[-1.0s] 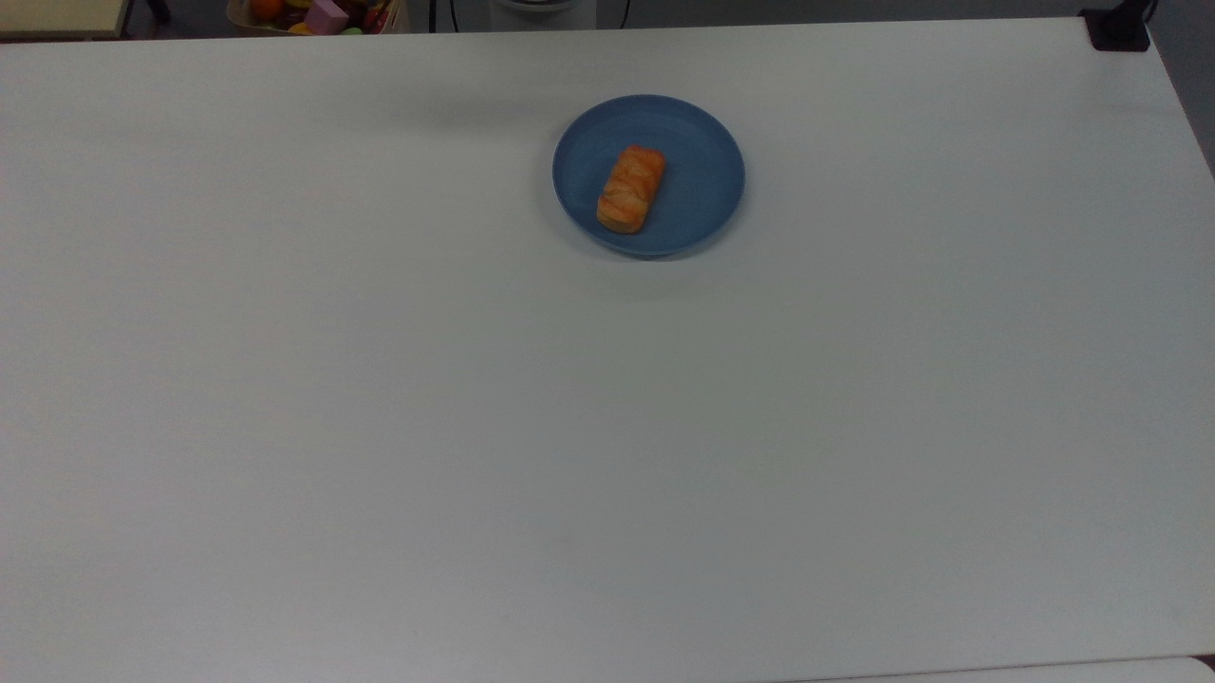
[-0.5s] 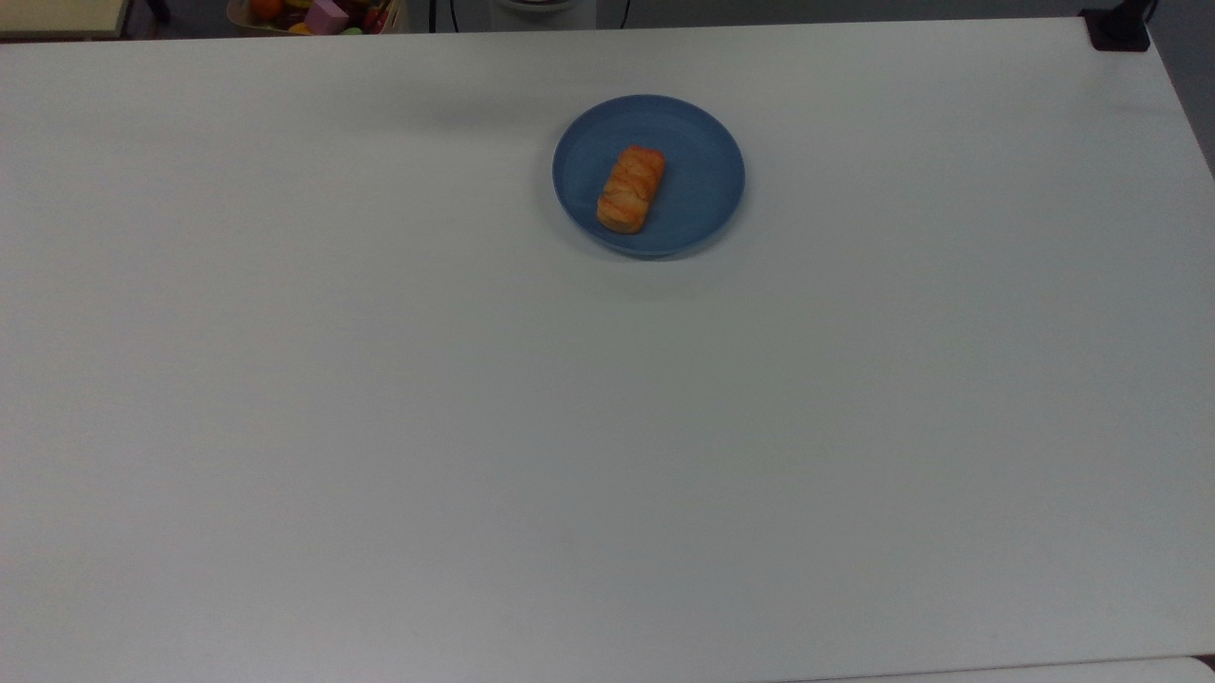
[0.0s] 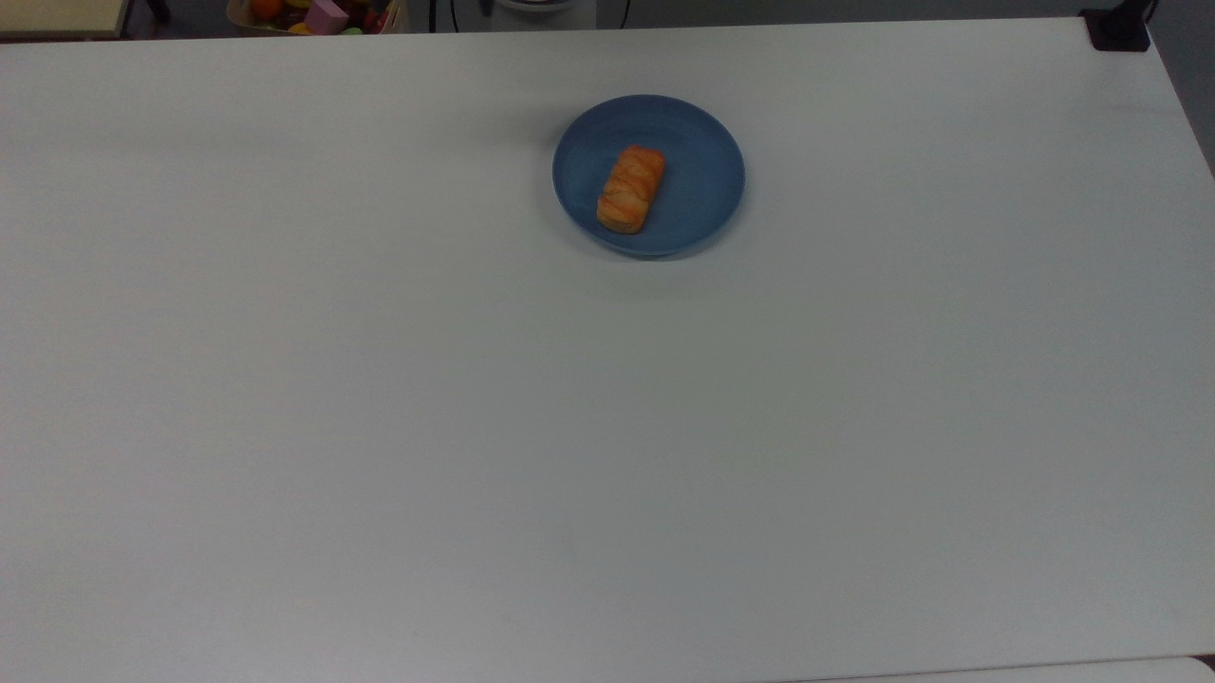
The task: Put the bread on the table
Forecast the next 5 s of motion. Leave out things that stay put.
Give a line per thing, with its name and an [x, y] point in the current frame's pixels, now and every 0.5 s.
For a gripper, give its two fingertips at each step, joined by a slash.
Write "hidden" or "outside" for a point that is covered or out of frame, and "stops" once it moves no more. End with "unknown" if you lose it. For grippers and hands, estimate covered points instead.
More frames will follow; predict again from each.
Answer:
golden bread roll: [630, 188] [630, 188] [630, 188] [630, 188] [632, 188] [635, 146] [581, 77] [401, 40] [232, 78] [193, 145] [210, 197]
black robot gripper: outside [494, 78]/[590, 80] [537, 132]/[626, 144] [580, 174]/[663, 189] [609, 182]/[651, 191] [624, 140]/[644, 145] [567, 65]/[590, 71] [386, 25]/[413, 34] [216, 65]/[243, 75] [180, 137]/[203, 144] [197, 187]/[224, 195]

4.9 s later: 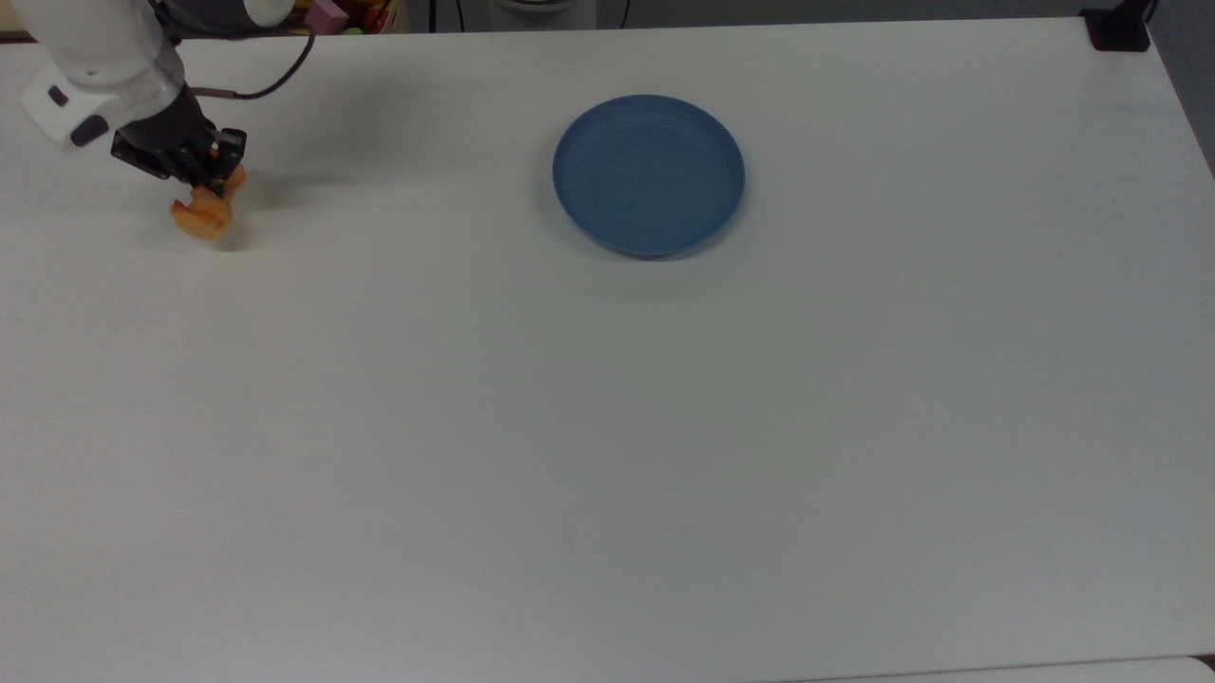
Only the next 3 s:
golden bread roll: [211, 195] [203, 206] [190, 206] [241, 215] [257, 218] [237, 219] [241, 220]
black robot gripper: [199, 186]/[220, 193] [181, 196]/[247, 207] [164, 195]/[249, 205] [154, 178]/[244, 184] [188, 114]/[286, 121] [296, 52]/[404, 61] [361, 27]/[471, 32]

